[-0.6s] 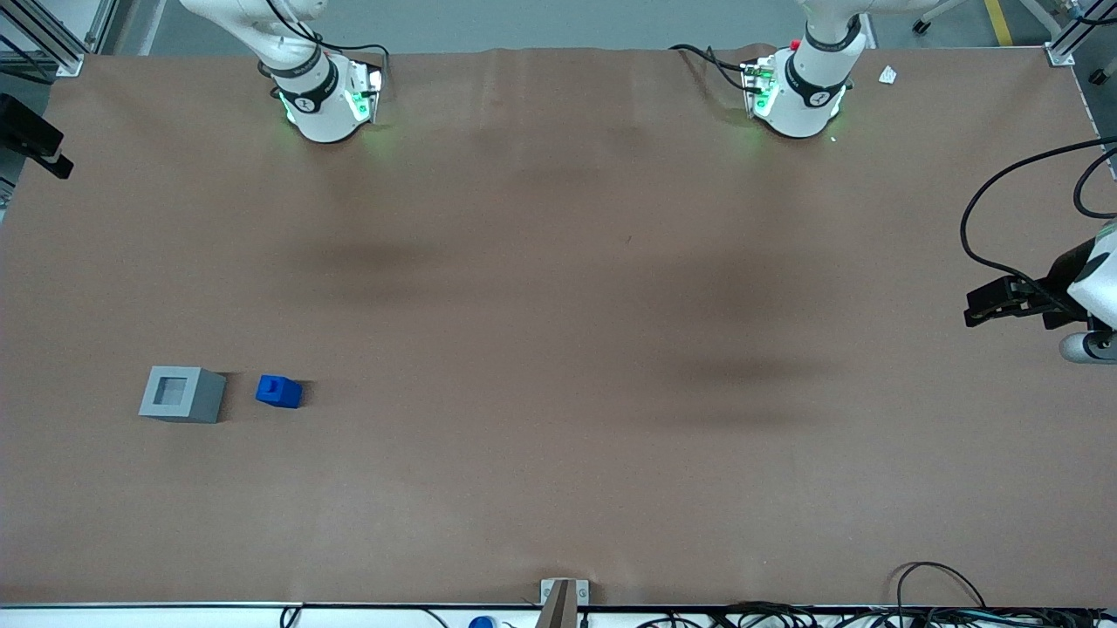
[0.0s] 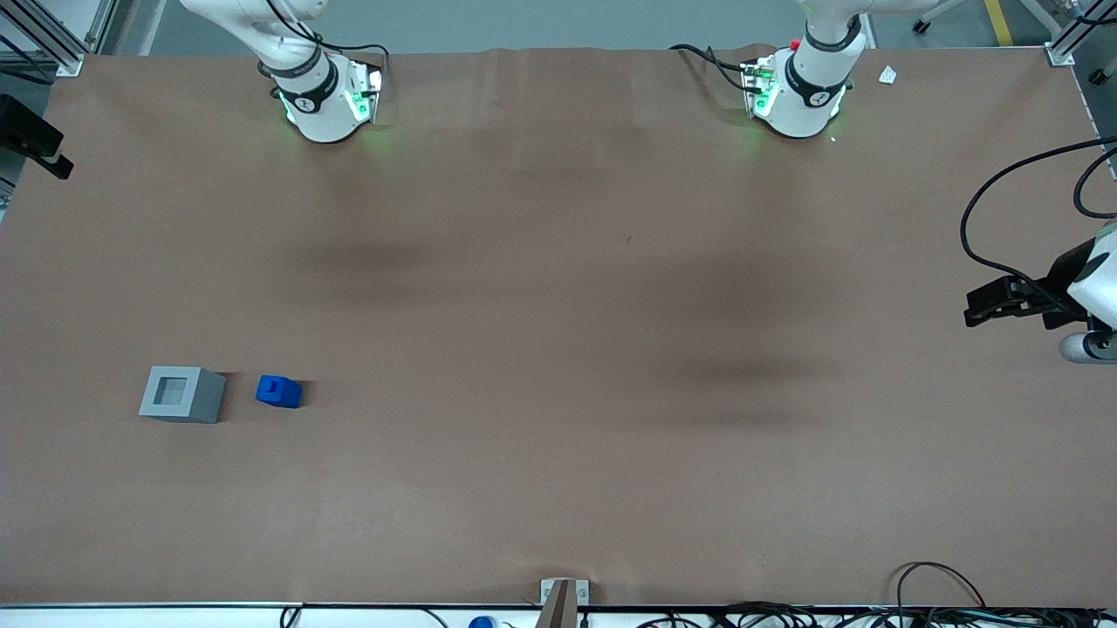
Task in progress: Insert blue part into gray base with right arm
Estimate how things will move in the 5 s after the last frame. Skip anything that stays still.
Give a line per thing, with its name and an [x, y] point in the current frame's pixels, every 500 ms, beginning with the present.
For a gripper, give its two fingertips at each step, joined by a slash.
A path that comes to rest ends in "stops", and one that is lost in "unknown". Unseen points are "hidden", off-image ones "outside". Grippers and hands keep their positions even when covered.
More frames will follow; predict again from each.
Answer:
gripper: outside/[68, 174] [8, 176]/[84, 183] [57, 213]/[131, 218] [96, 269]/[162, 272] [160, 309]/[218, 308] [205, 353]/[258, 353] [235, 376]/[284, 377] [239, 383]/[284, 388] [250, 383]/[291, 387] [261, 384]/[285, 388] [250, 381]/[273, 385]

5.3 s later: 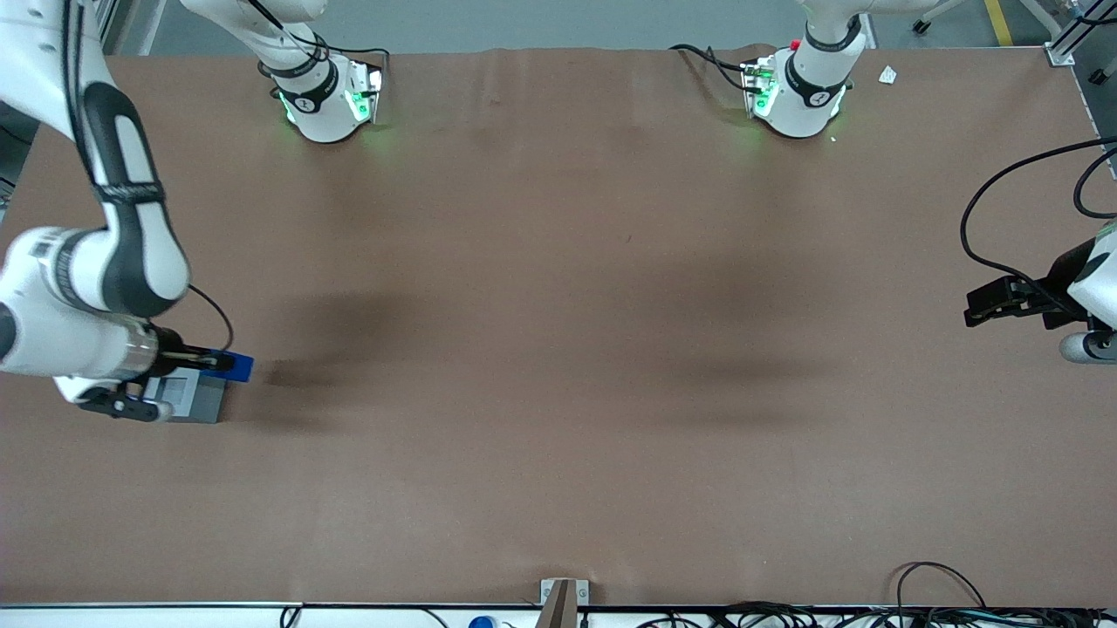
blue part: [229, 366] [144, 355] [150, 375] [147, 381] [156, 384] stops
gripper: [207, 358]/[232, 362] [118, 349]/[147, 347] [128, 370]/[156, 370] [126, 374]/[152, 375] [134, 377]/[160, 378] [136, 378]/[162, 379] [136, 378]/[162, 379] [136, 383]/[162, 384] [137, 384]/[163, 386] [121, 383]/[168, 387] [76, 343]/[128, 346]

